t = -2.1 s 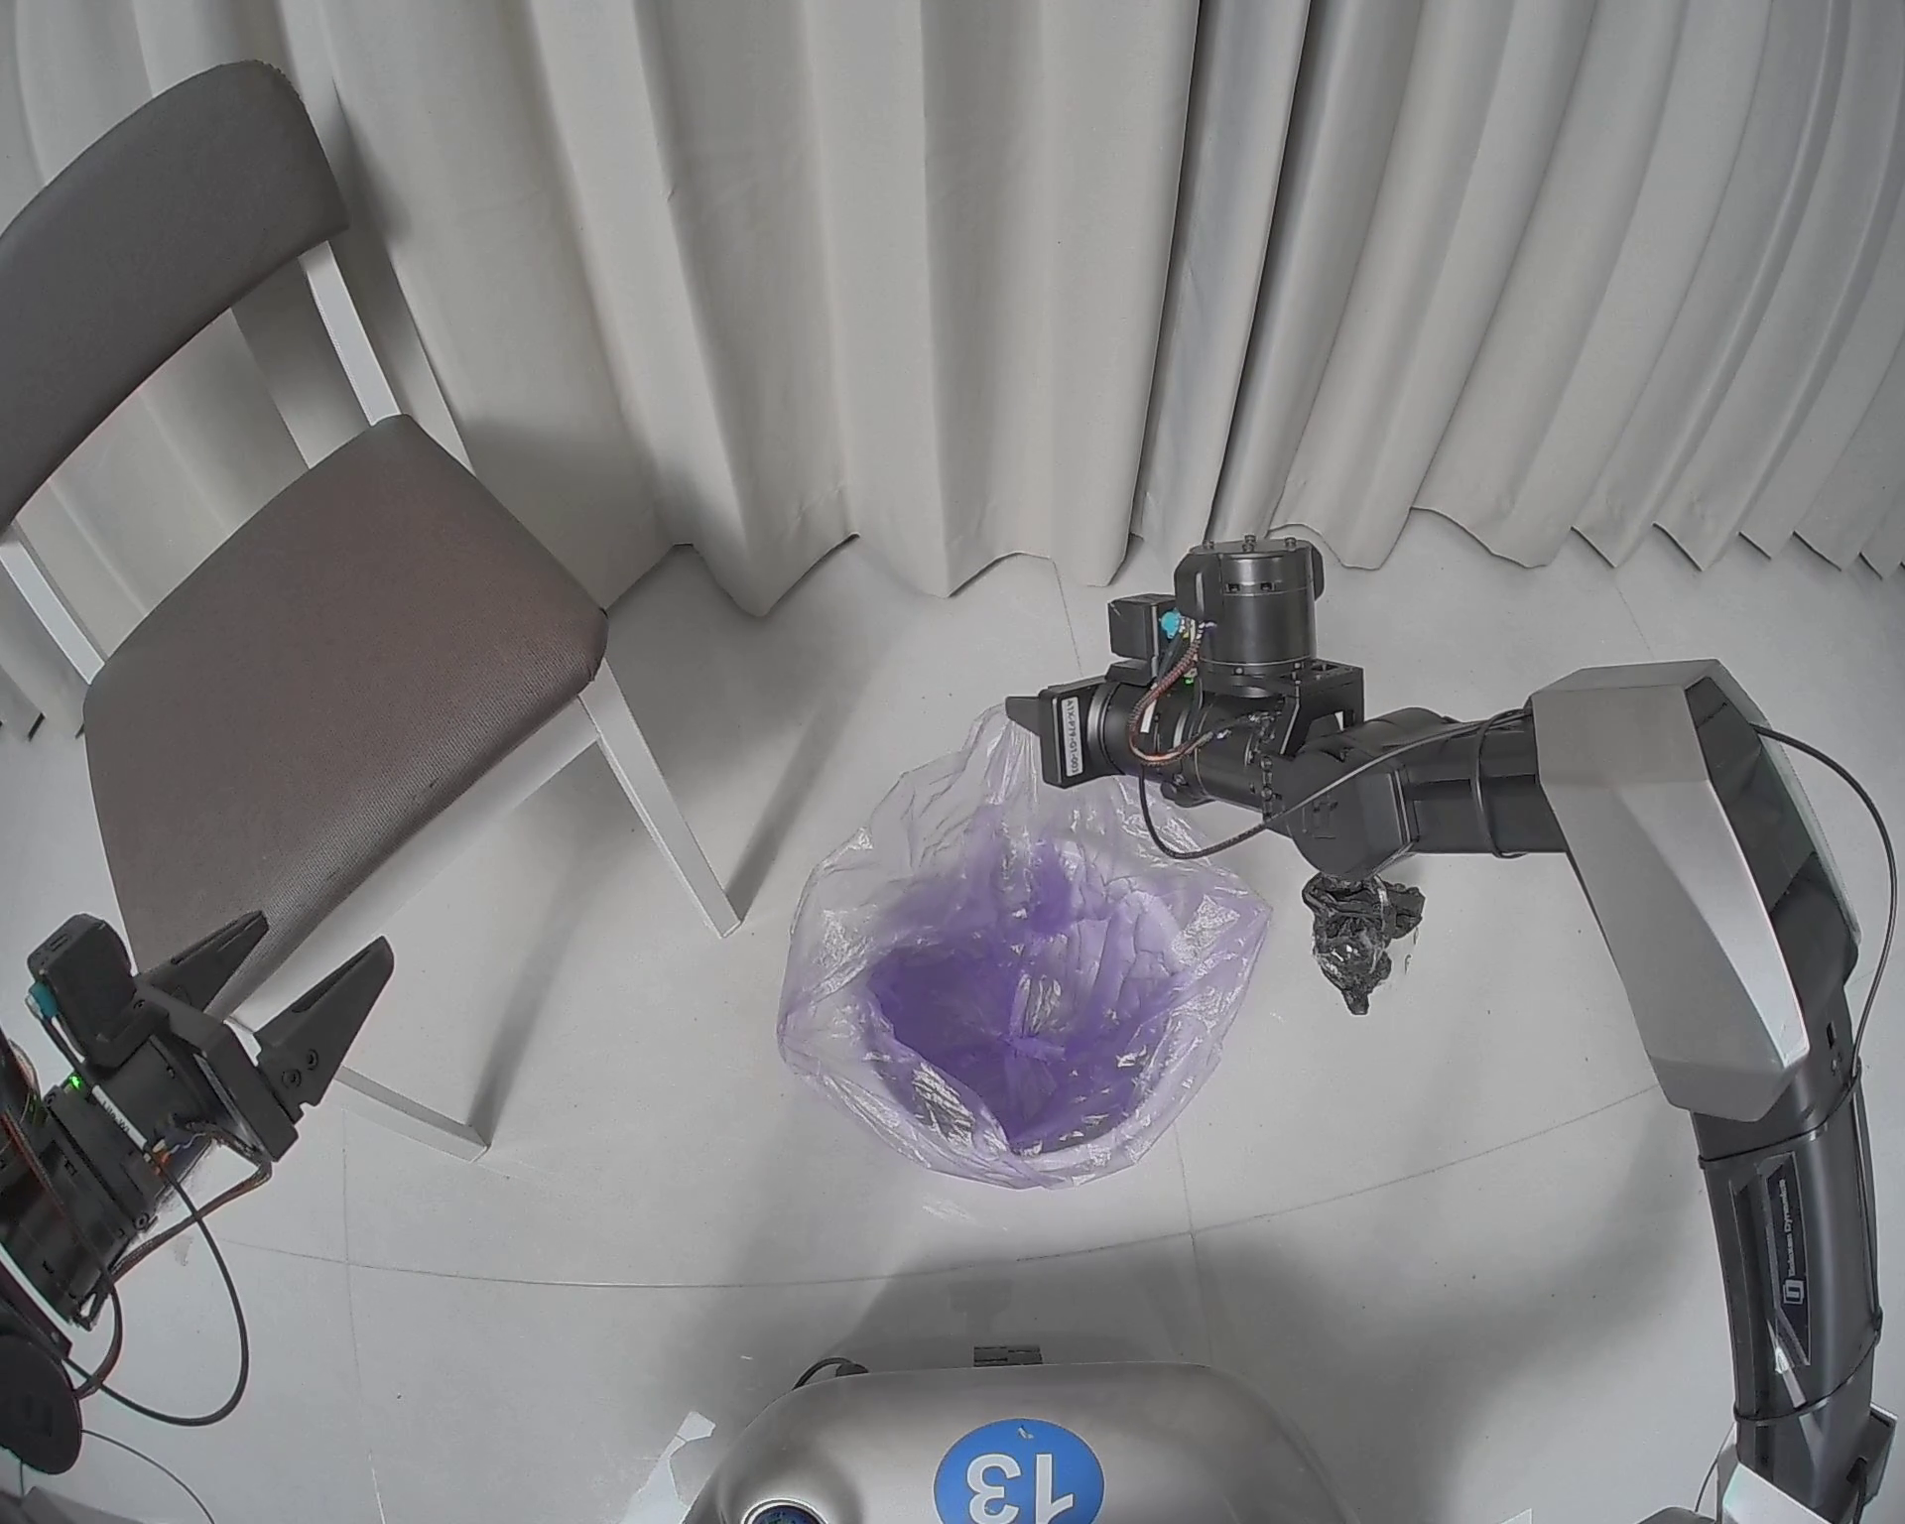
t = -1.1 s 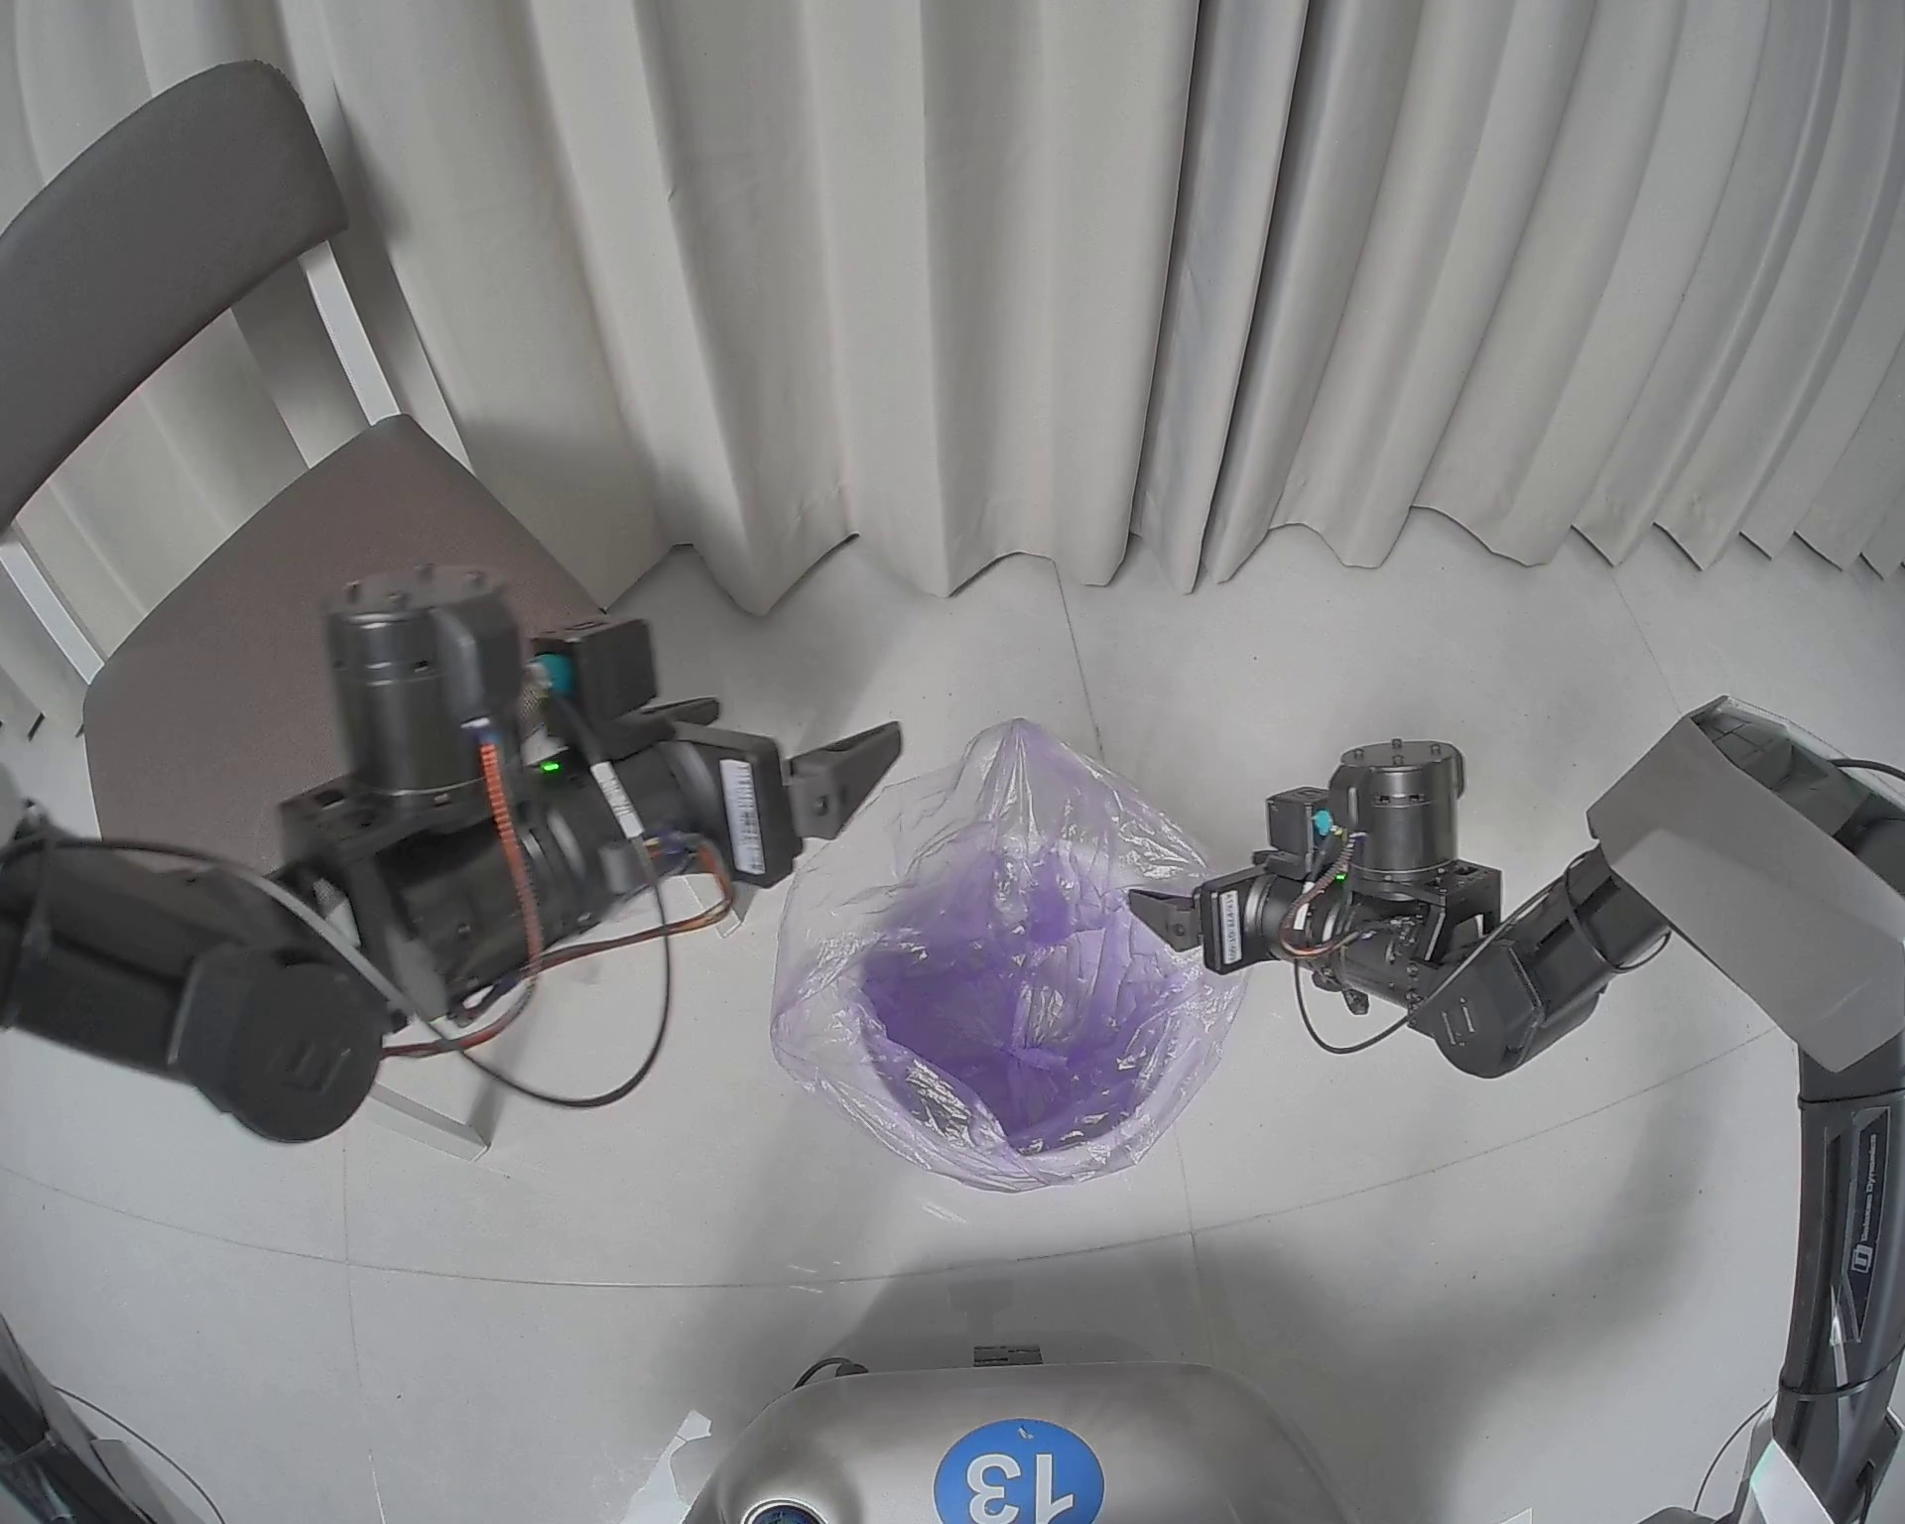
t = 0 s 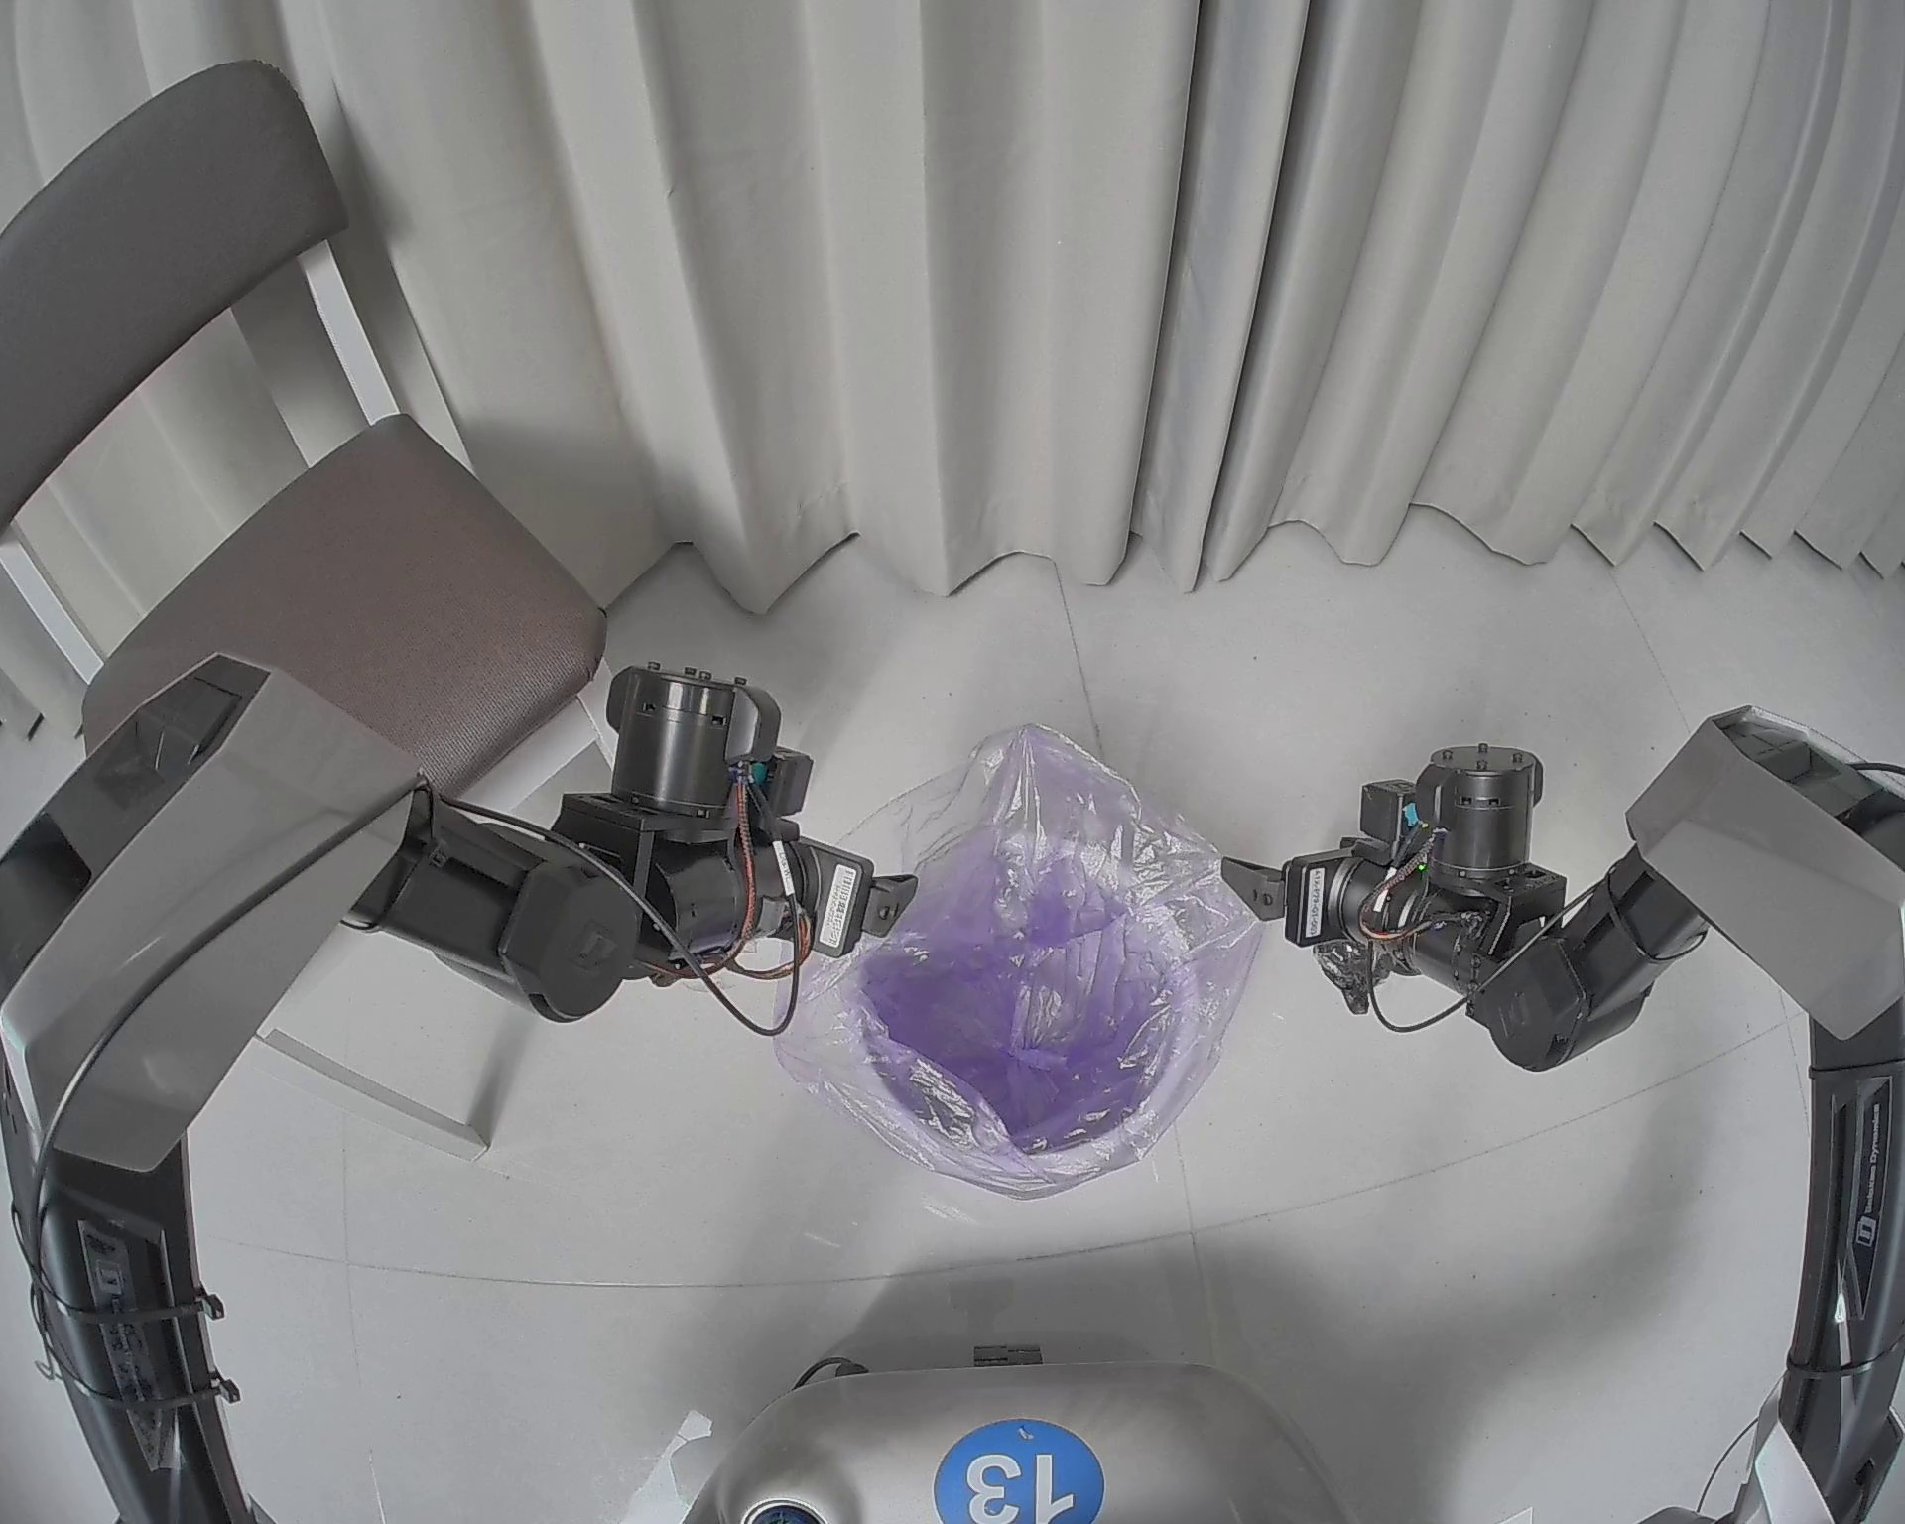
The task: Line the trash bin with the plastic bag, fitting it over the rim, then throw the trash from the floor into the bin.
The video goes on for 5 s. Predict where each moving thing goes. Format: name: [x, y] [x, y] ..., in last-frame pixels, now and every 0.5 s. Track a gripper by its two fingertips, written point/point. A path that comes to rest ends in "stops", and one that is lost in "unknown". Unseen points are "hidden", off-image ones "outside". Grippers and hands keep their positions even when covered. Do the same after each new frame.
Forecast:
purple plastic bag: [1021, 970] [1015, 979] [1000, 994] stops
robot's left gripper: [770, 846]/[906, 899] [736, 822]/[867, 864] [741, 838]/[866, 876] [723, 881]/[841, 918] [701, 874]/[820, 902] [681, 850]/[814, 877] [746, 962]/[886, 1012] [762, 904]/[894, 949] [739, 839]/[867, 872] [728, 885]/[850, 915] [732, 892]/[855, 918]
robot's right gripper: [1230, 871]/[1343, 856] [1212, 898]/[1322, 883] [1205, 942]/[1310, 927] [1191, 977]/[1294, 961] [1211, 963]/[1314, 950] [1265, 925]/[1373, 916] [1283, 939]/[1393, 927] [1285, 920]/[1395, 909] [1287, 894]/[1396, 885] [1279, 875]/[1387, 870] [1209, 872]/[1316, 879]

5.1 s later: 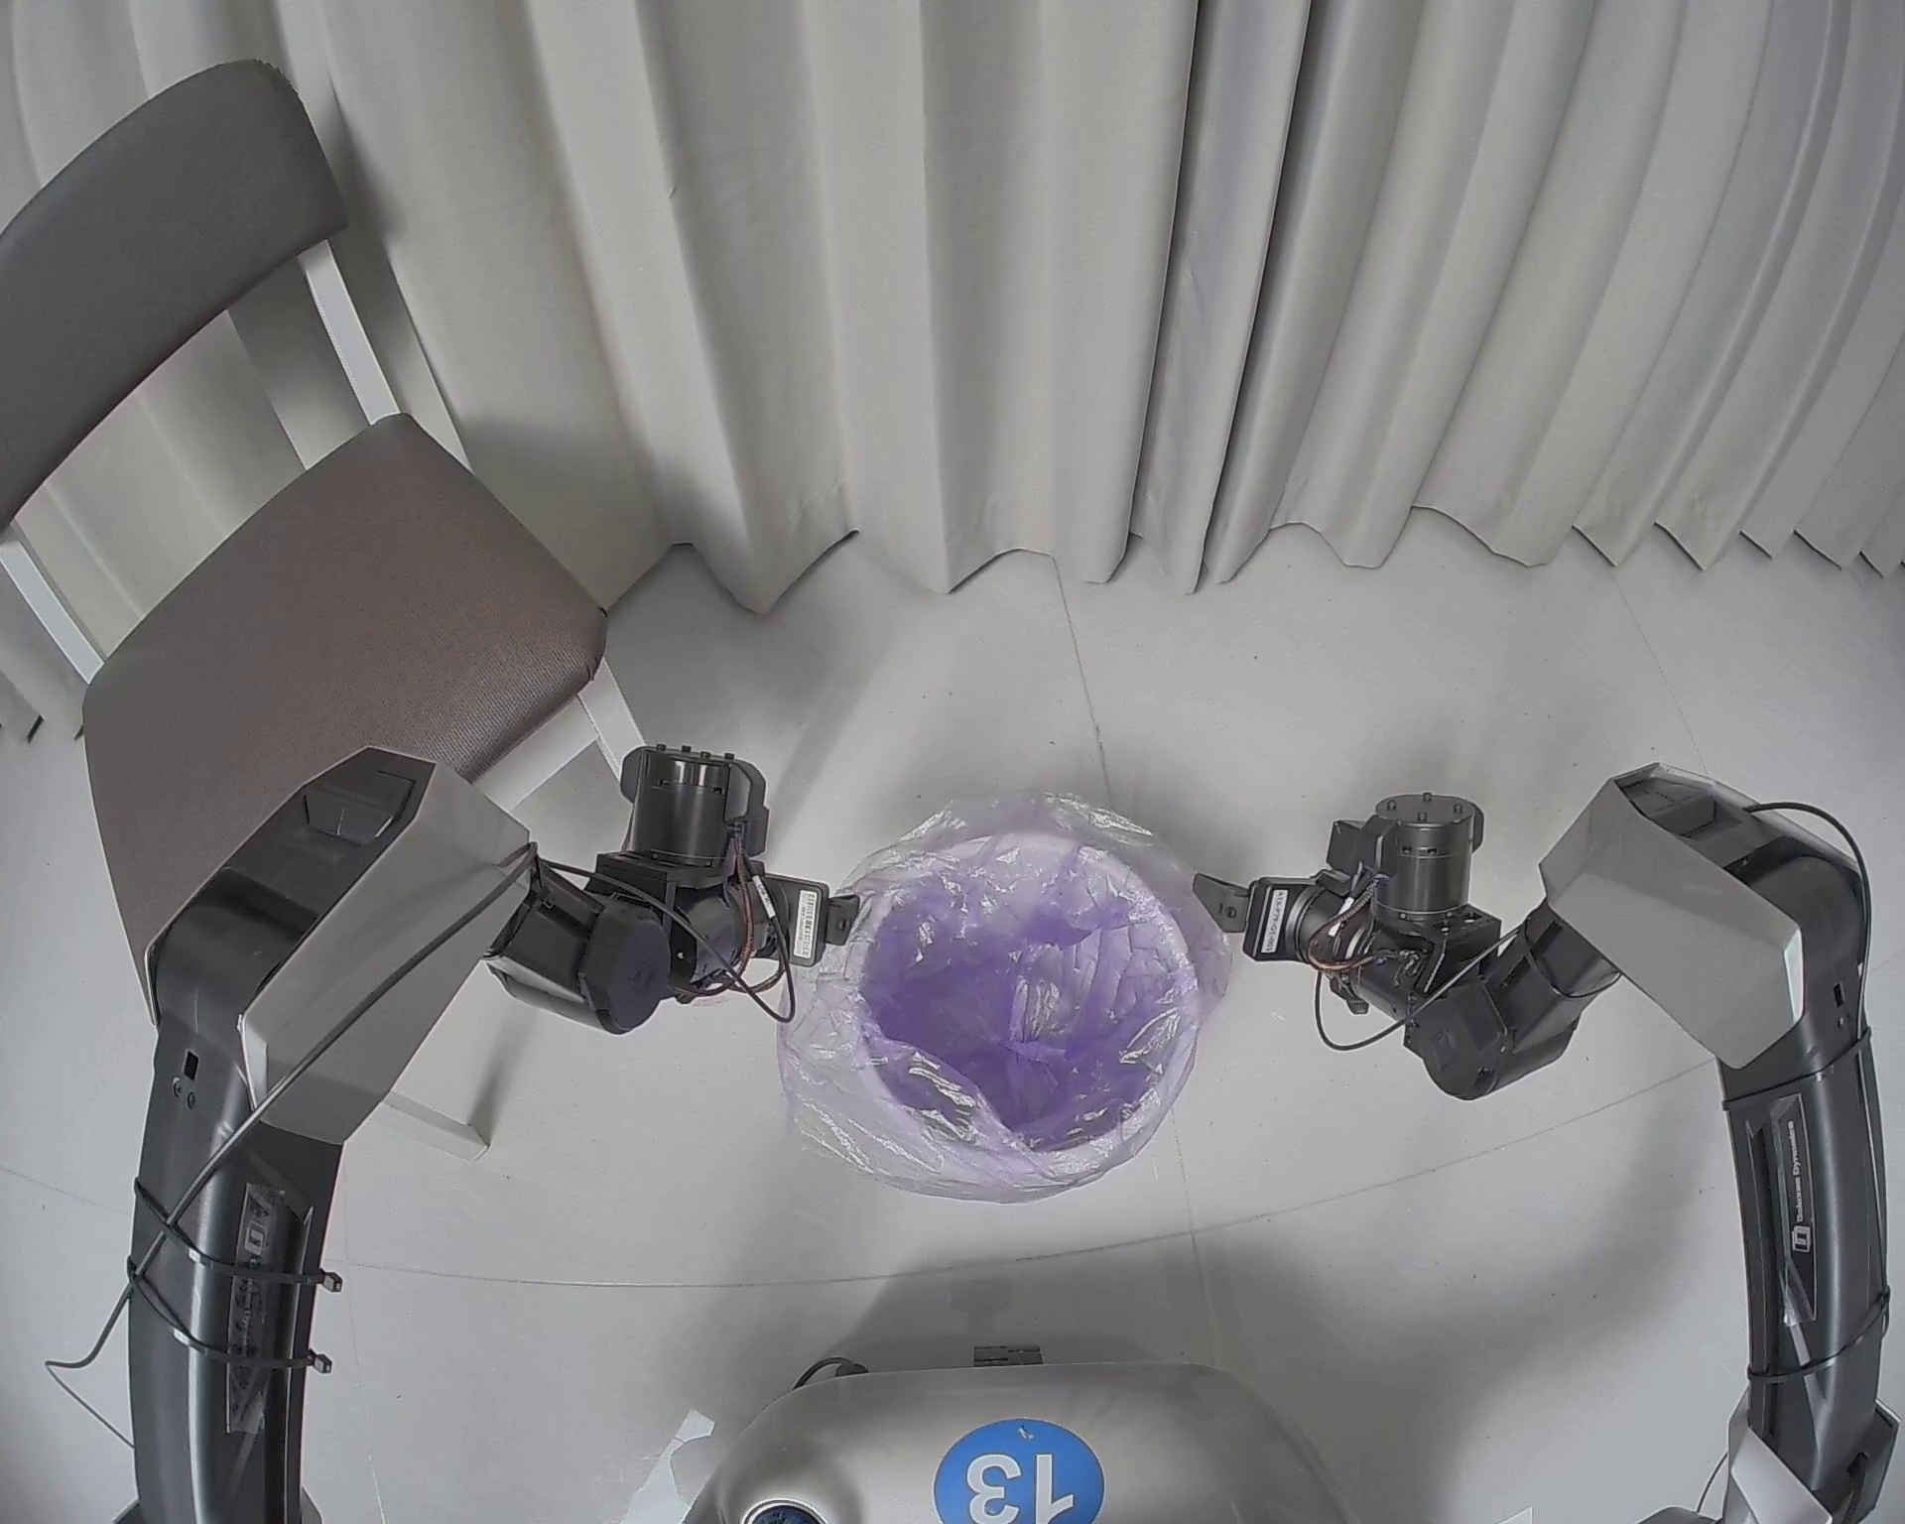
robot's left gripper: [730, 890]/[852, 917] [725, 909]/[845, 941] [729, 934]/[846, 972] [667, 907]/[790, 932] [633, 1025]/[757, 1072] [674, 1041]/[787, 1100] [738, 1034]/[844, 1099] [771, 935]/[865, 1011] [778, 972]/[865, 1047] [754, 972]/[851, 1040] [690, 967]/[809, 1025]
robot's right gripper: [1200, 887]/[1307, 893] [1166, 940]/[1269, 943] [1150, 971]/[1251, 970] [1195, 957]/[1301, 955] [1290, 937]/[1400, 933] [1381, 893]/[1494, 894] [1382, 868]/[1495, 868] [1379, 850]/[1488, 851] [1362, 863]/[1469, 863] [1347, 883]/[1452, 886] [1307, 955]/[1411, 953]

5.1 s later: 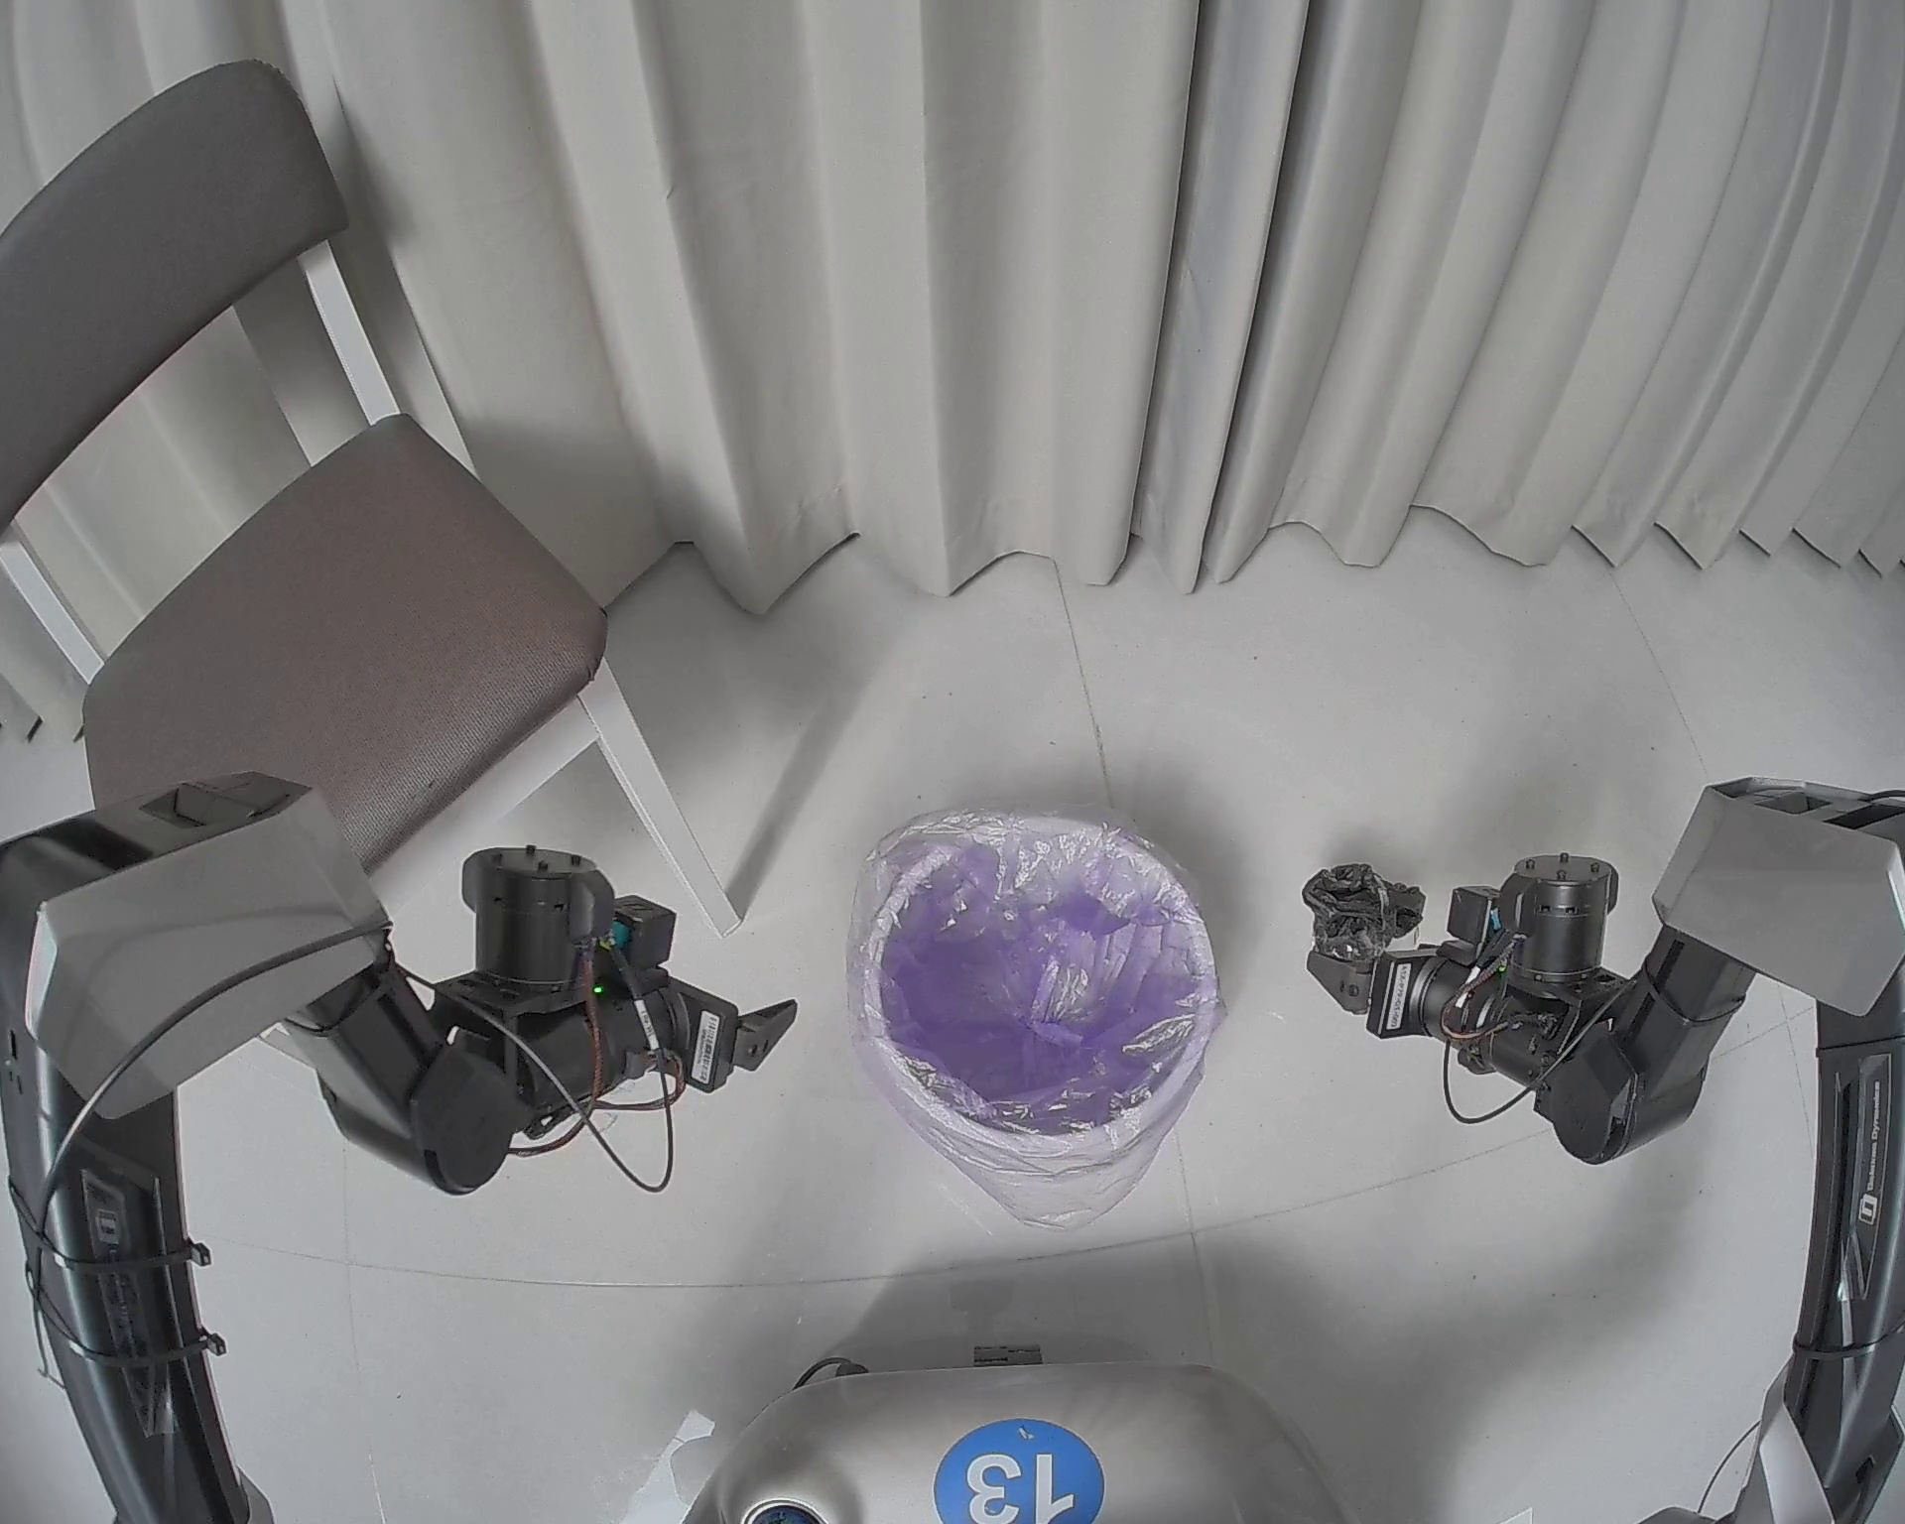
crumpled black plastic trash: [1357, 932] [1357, 932] [1357, 932] [1357, 932] [1357, 932] [1357, 932] [1358, 932] [1363, 932] [1373, 880] [1421, 690] [1420, 571]
robot's left gripper: [669, 965]/[791, 1022] [582, 958]/[726, 1016] [580, 1033]/[731, 1091] [571, 1060]/[723, 1110] [562, 1112]/[713, 1165] [566, 1129]/[717, 1182] [576, 1145]/[728, 1201] [595, 1176]/[745, 1225] [586, 1184]/[736, 1230] [539, 1133]/[699, 1170] [447, 990]/[618, 1019]
robot's right gripper: [1313, 964]/[1416, 960] [1384, 936]/[1490, 919] [1385, 843]/[1483, 840] [1356, 871]/[1442, 886] [1340, 899]/[1424, 913] [1323, 896]/[1406, 913] [1316, 907]/[1399, 926] [1360, 928]/[1364, 929] [1383, 876]/[1387, 877] [1435, 677]/[1440, 678] [1470, 545]/[1476, 546]

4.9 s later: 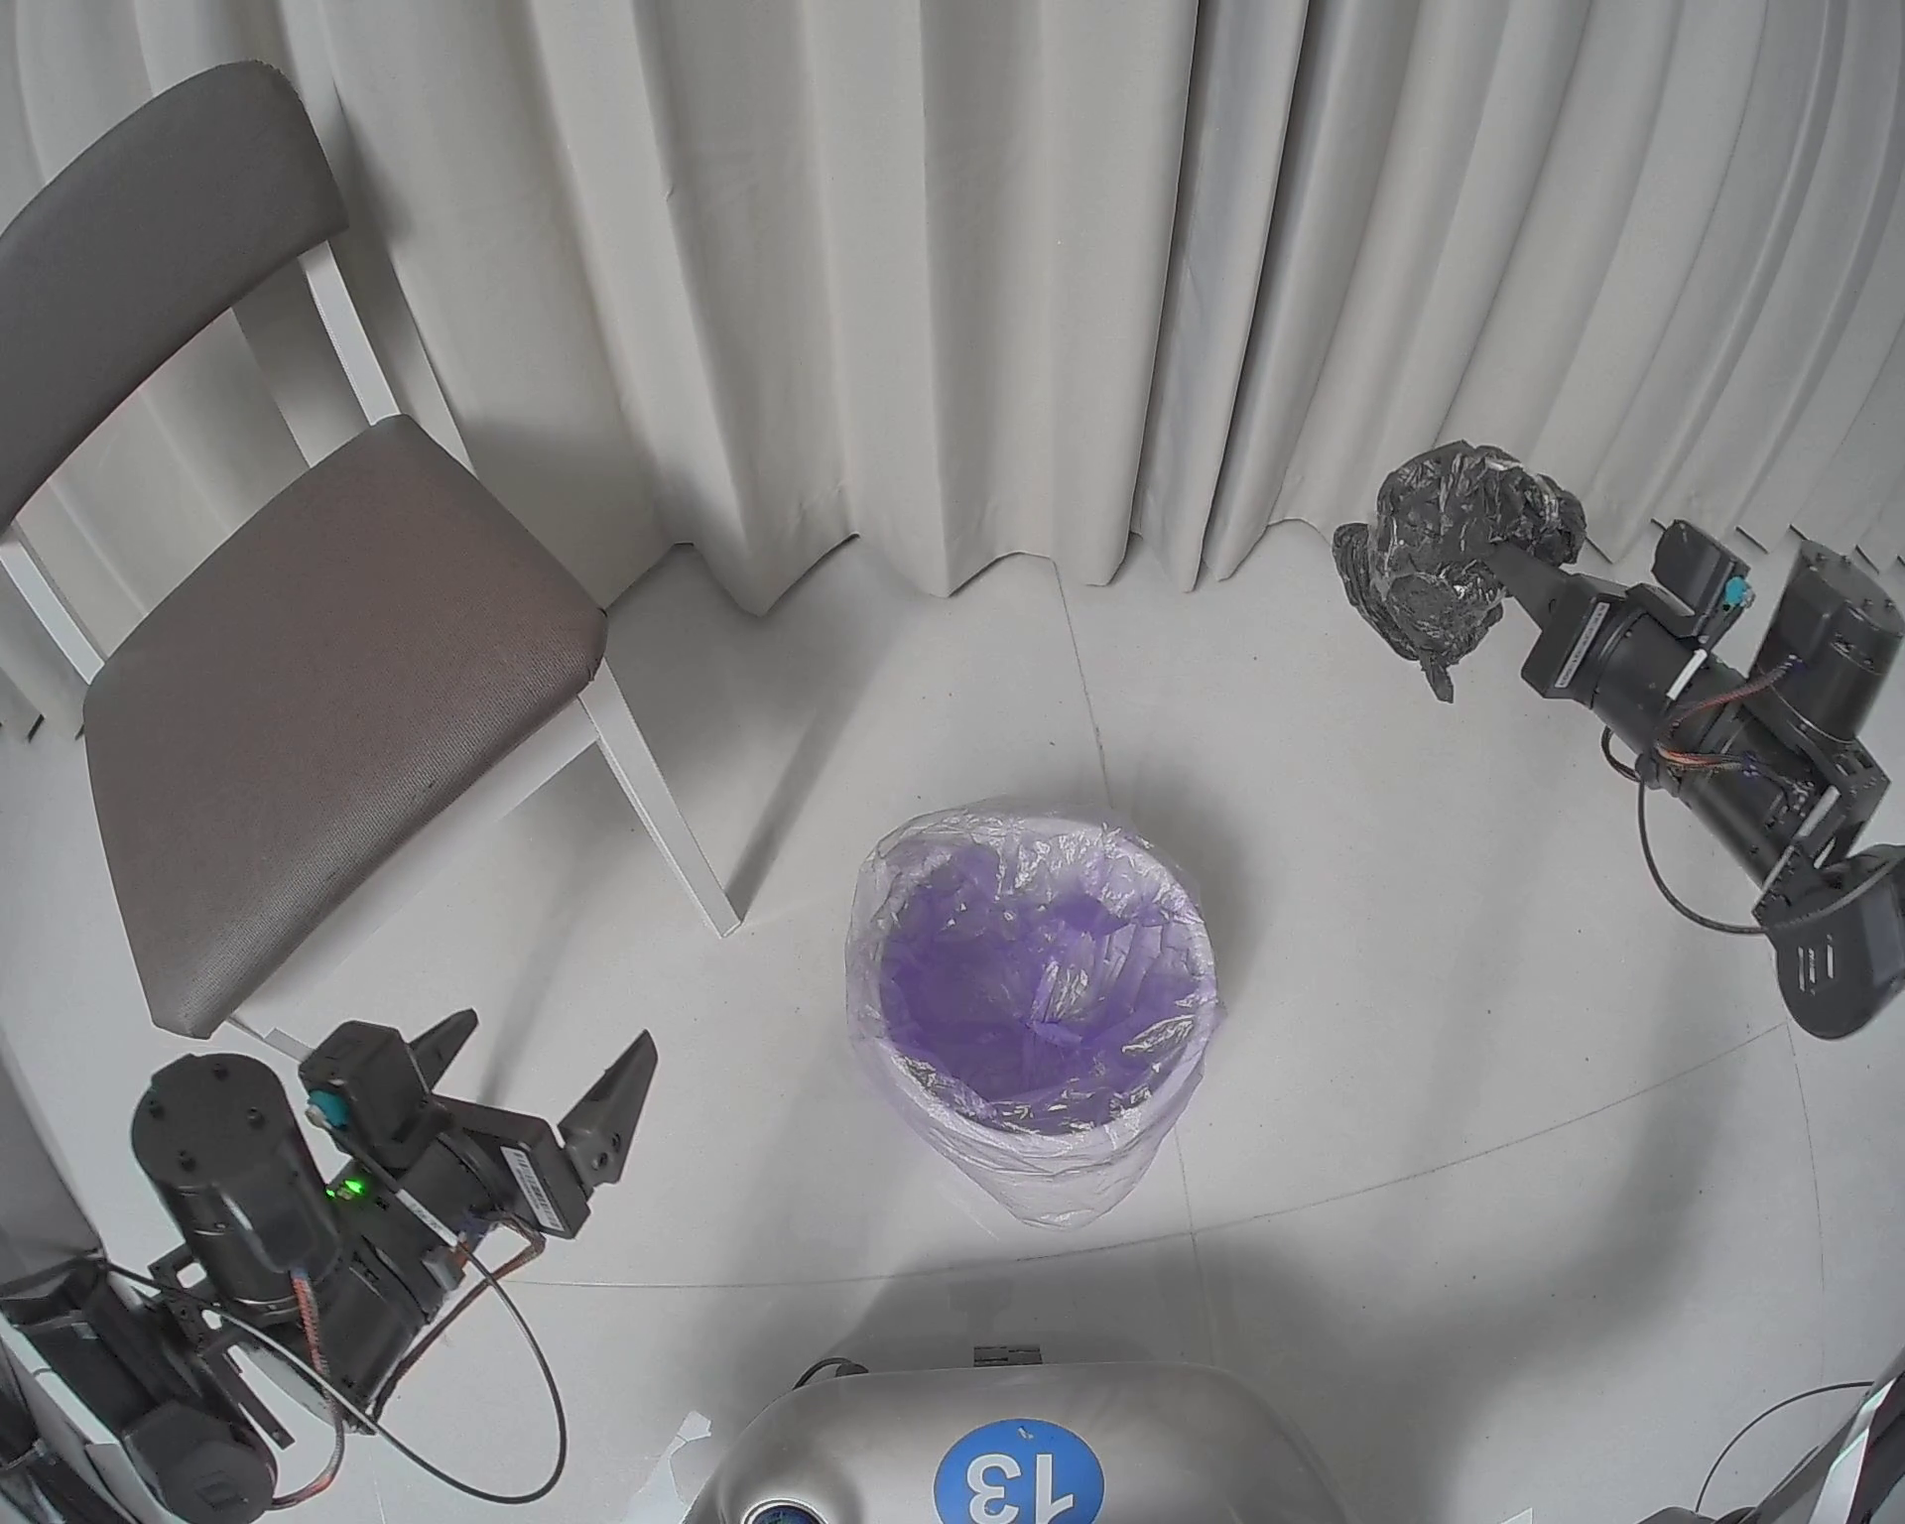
crumpled black plastic trash: [1450, 557] [1302, 627] [1155, 697] [1092, 796] [1052, 901] [1027, 969] [1029, 982] [1030, 994] stops
robot's left gripper: [481, 1031]/[651, 1062] [273, 854]/[442, 882] [119, 796]/[258, 794] [78, 790]/[209, 775] [84, 826]/[216, 817] [64, 831]/[194, 824] stops
robot's right gripper: [1476, 551]/[1481, 552] [1372, 658]/[1379, 653] [1188, 704]/[1195, 701] [1064, 861]/[1071, 860] [1036, 922]/[1042, 921] [1029, 933]/[1035, 933] [1040, 839]/[1046, 840] [1027, 983]/[1033, 983] [1033, 1025]/[1039, 1025] [1036, 974]/[1042, 974] [1039, 1010]/[1045, 1010]

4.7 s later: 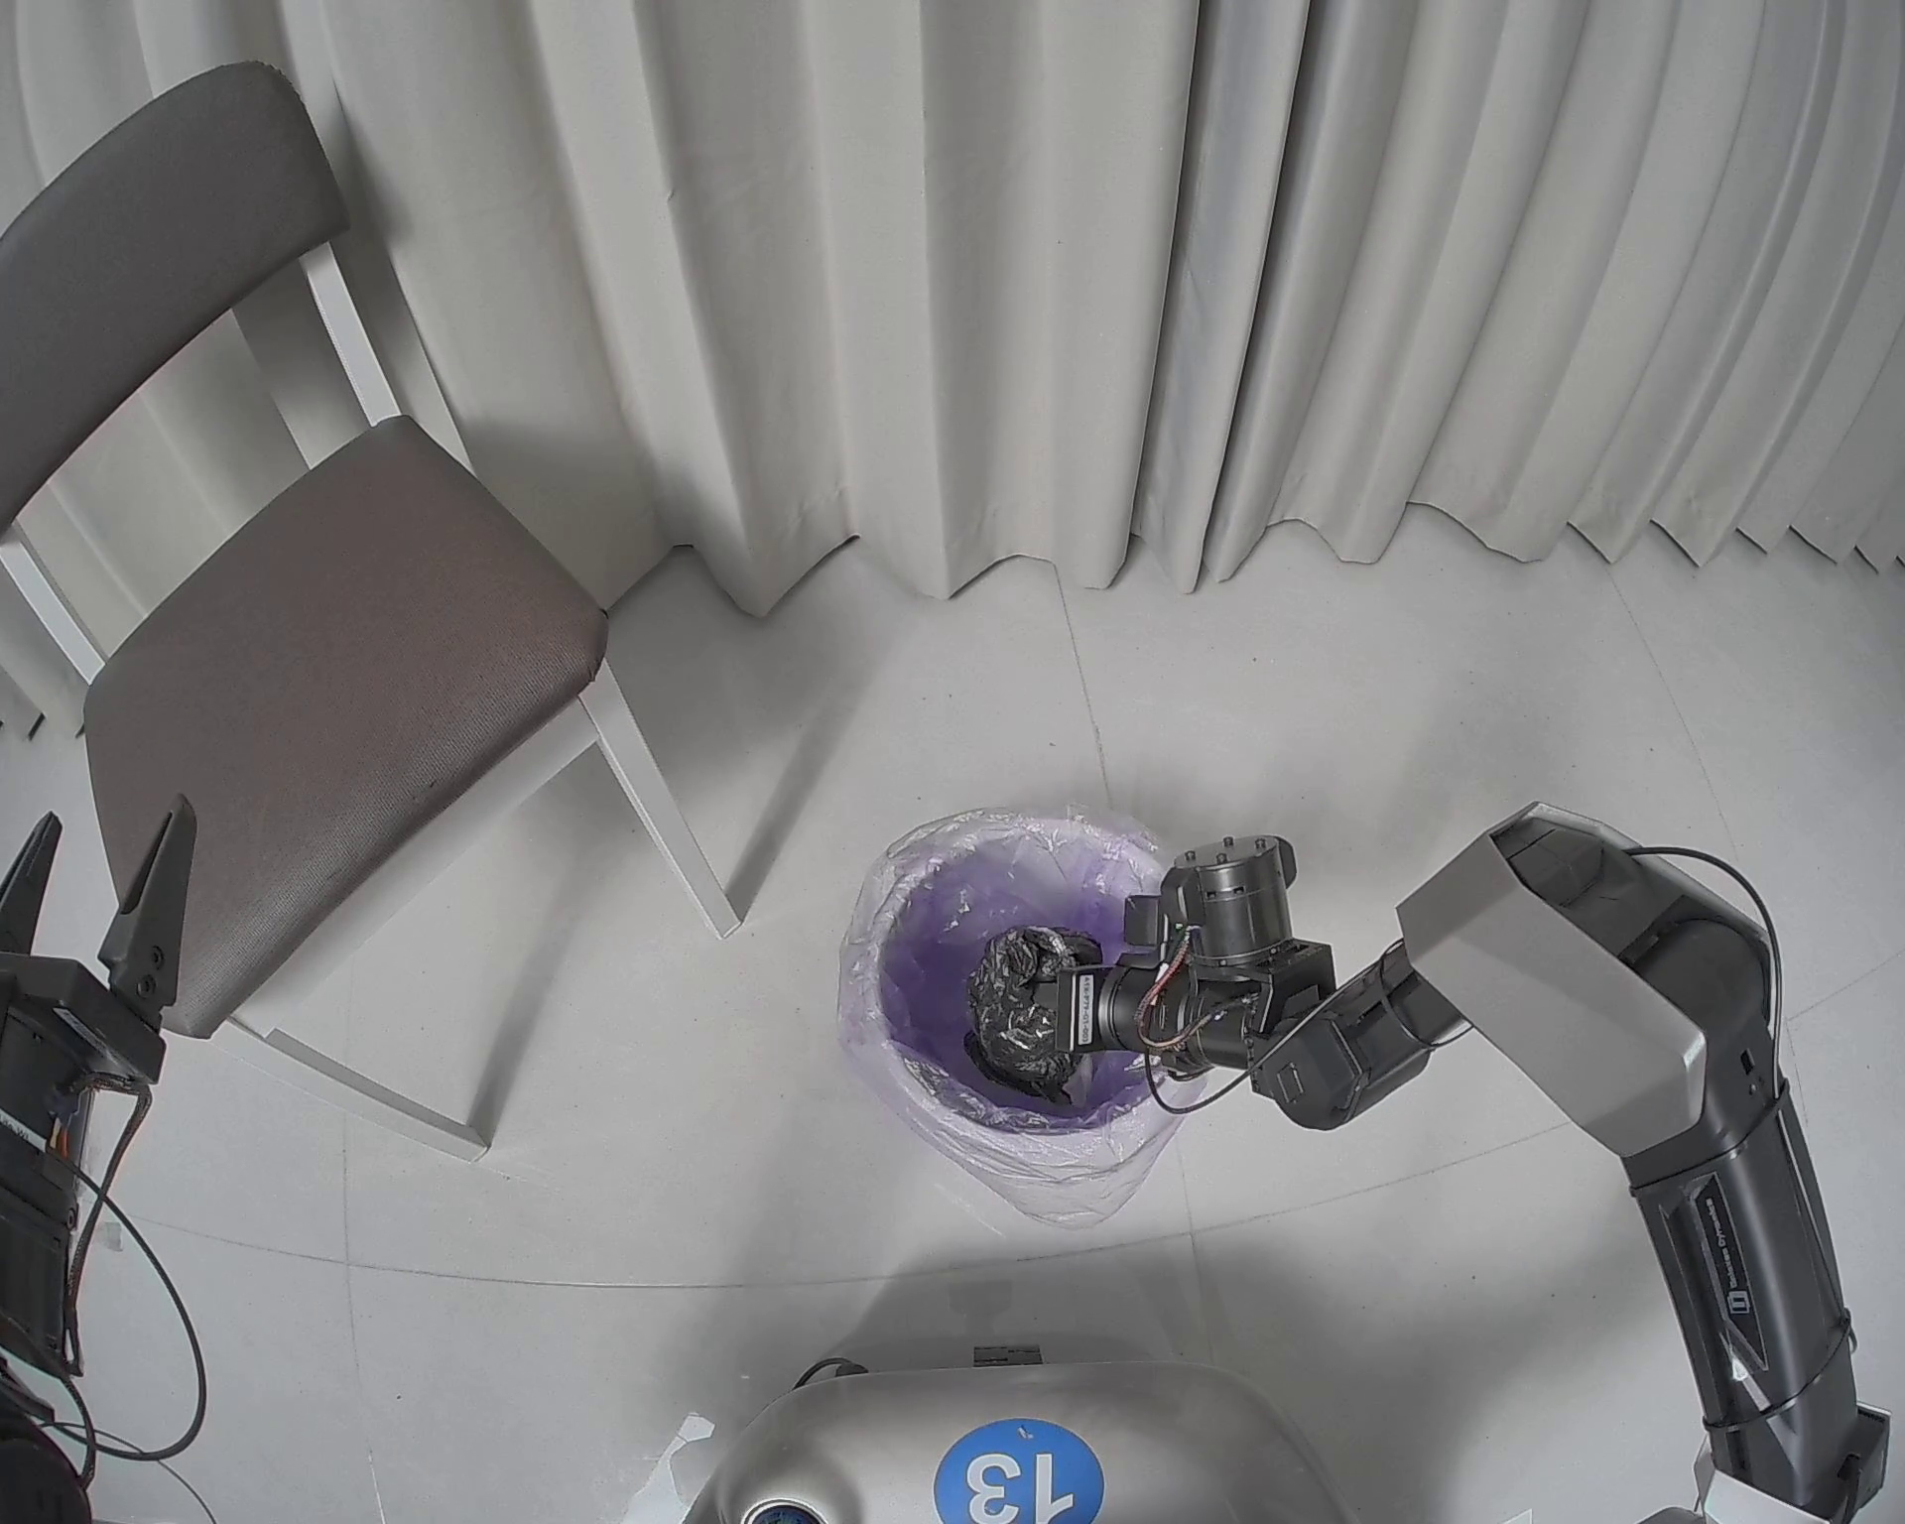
crumpled black plastic trash: [1033, 1009] [1038, 994] [1027, 946] [991, 1030] [981, 1055] stops
robot's left gripper: [64, 831]/[193, 824] [64, 832]/[194, 825] [62, 830]/[191, 823] [64, 830]/[193, 823] [62, 831]/[192, 824] [74, 843]/[209, 844] [83, 856]/[220, 861] [89, 861]/[227, 868] [94, 882]/[234, 894] [125, 904]/[270, 946] [71, 455]/[201, 389]
robot's right gripper: [1037, 1000]/[1043, 1000] [1043, 1002]/[1049, 1002] [1025, 935]/[1031, 934] [966, 937]/[1084, 914] [1033, 914]/[1147, 898] [1242, 858]/[1342, 847] [1234, 953]/[1327, 943] [1191, 934]/[1284, 937] [1227, 918]/[1316, 926] [1436, 753]/[1522, 774] [1640, 431]/[1728, 460]

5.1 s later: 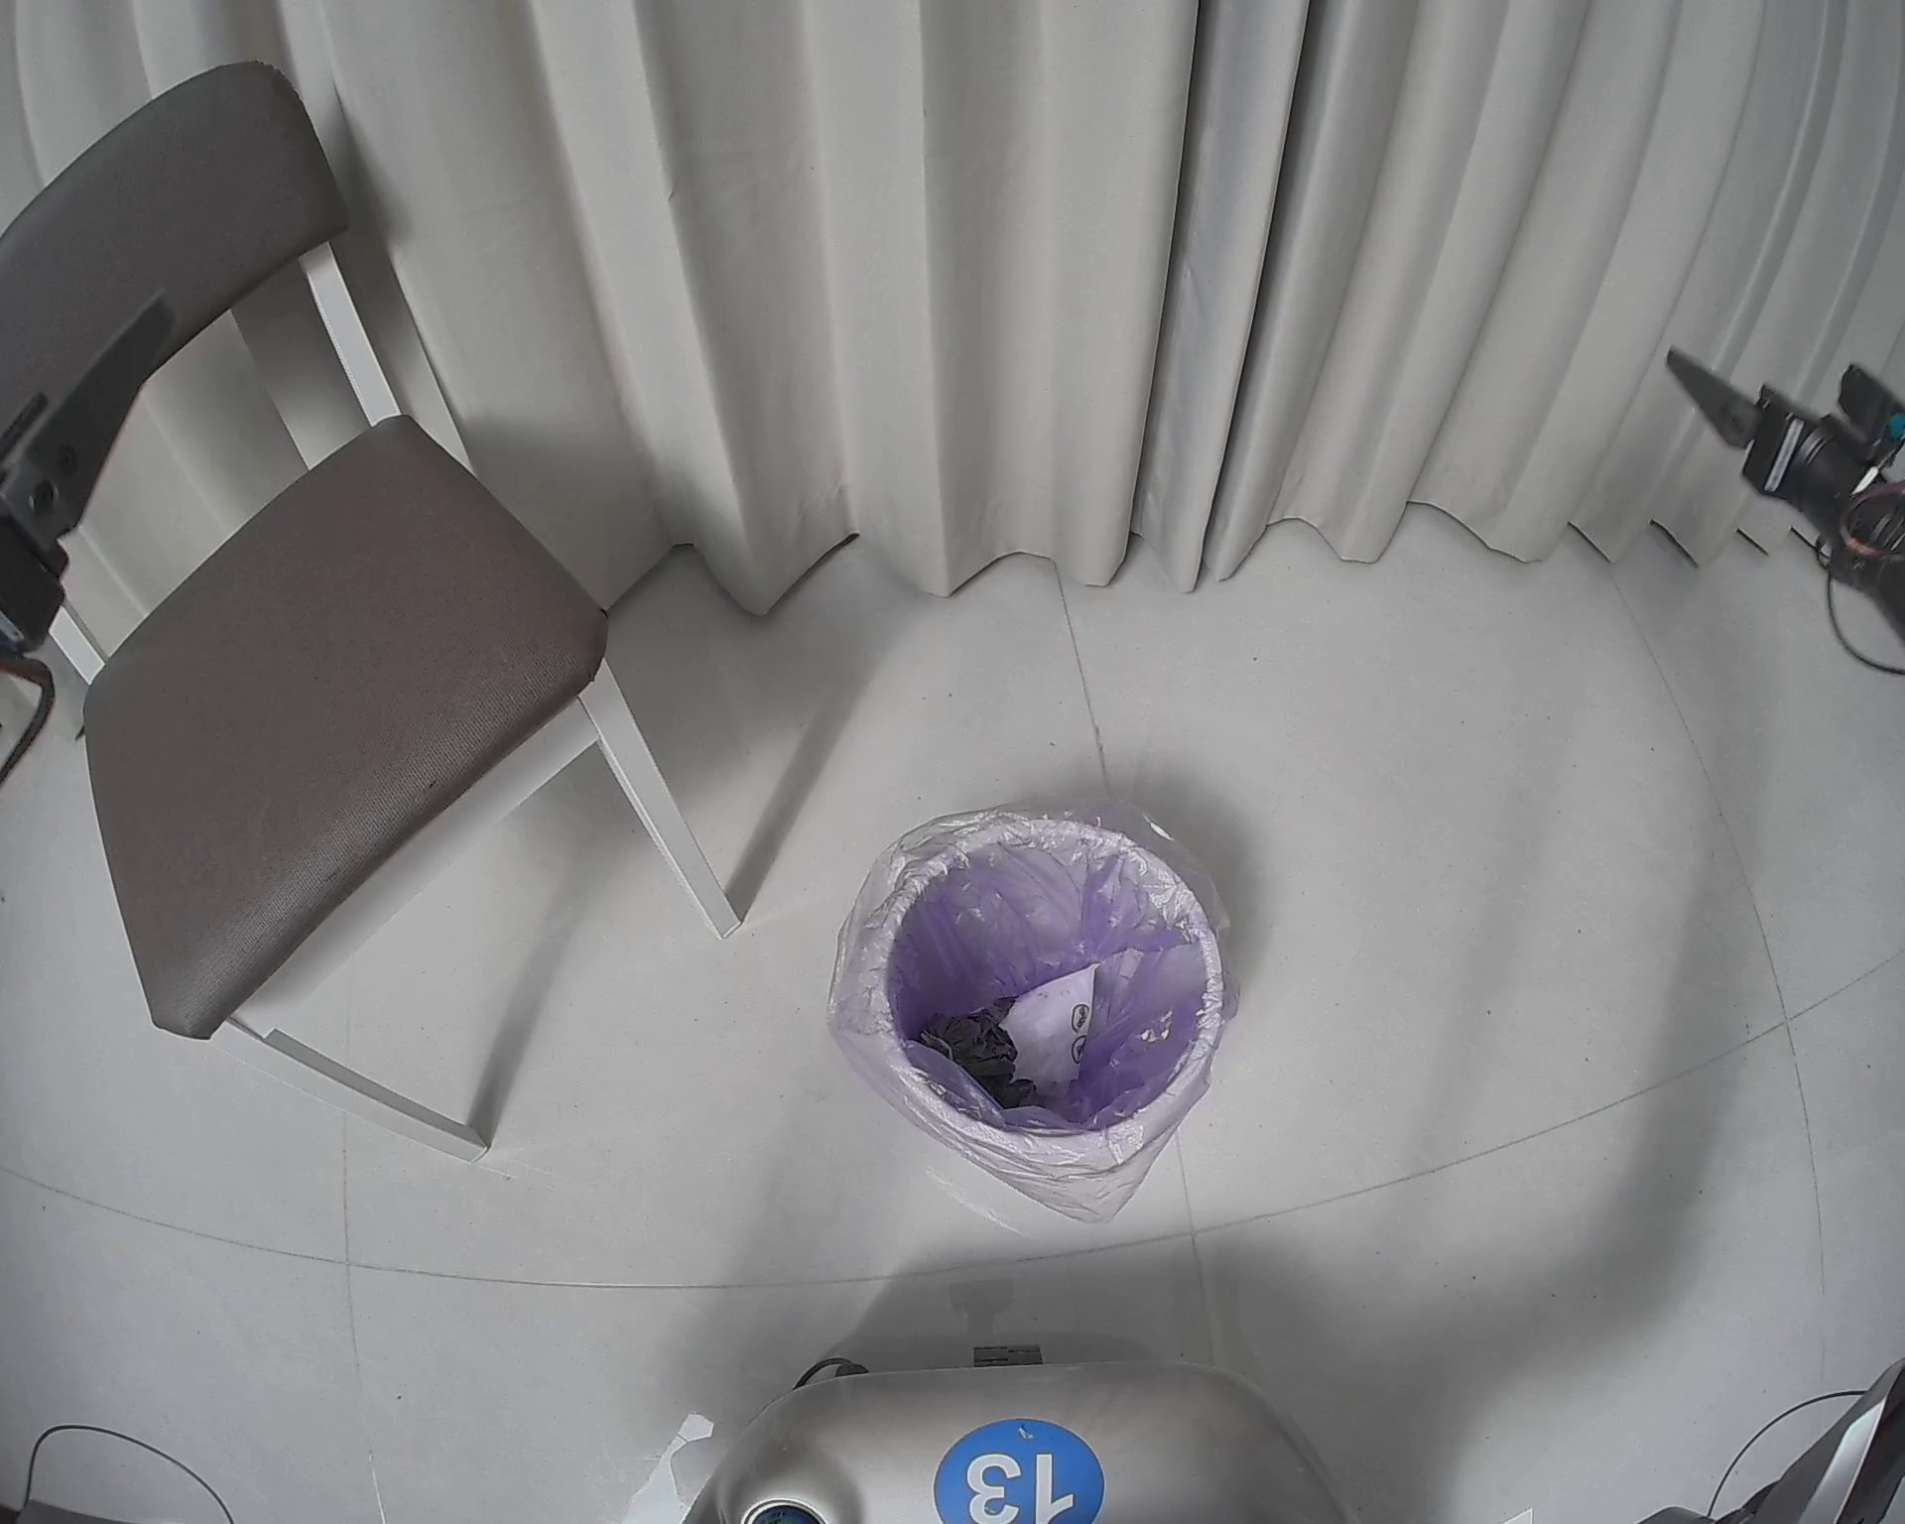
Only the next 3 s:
robot's left gripper: [52, 405]/[177, 322] outside outside outside outside outside/[67, 1340] [144, 1295]/[284, 1400]
robot's right gripper: [1680, 358]/[1767, 398] outside outside outside outside [1889, 1257]/outside [1755, 1333]/[1889, 1192]

